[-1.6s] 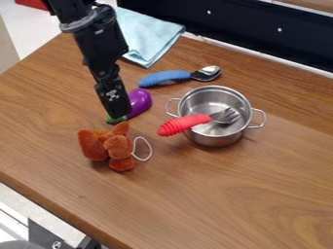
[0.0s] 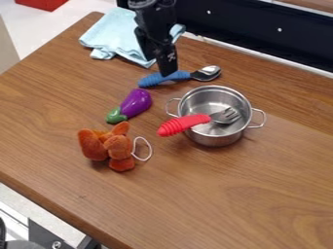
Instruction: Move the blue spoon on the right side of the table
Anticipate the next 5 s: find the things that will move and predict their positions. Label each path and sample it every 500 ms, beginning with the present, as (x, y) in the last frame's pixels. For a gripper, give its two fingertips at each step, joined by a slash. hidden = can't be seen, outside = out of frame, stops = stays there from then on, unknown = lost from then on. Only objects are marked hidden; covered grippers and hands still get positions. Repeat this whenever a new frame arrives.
blue-handled spoon: (180, 76) (179, 76) (177, 72) (177, 70) (178, 58) (182, 53) (229, 116) (272, 184) (290, 191) (290, 194) (290, 194)
black robot gripper: (169, 74)/(149, 59) (166, 82)/(149, 67) (166, 84)/(156, 72) (168, 81)/(161, 72) (170, 70)/(162, 61) (174, 69)/(164, 58) (221, 135)/(208, 122) (267, 208)/(251, 192) (283, 215)/(266, 198) (284, 224)/(254, 194) (262, 182)/(229, 152)

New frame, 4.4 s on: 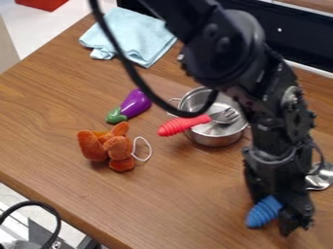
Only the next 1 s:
black robot gripper: (288, 233)/(259, 203) (266, 191)/(234, 160) (210, 158)/(185, 130)

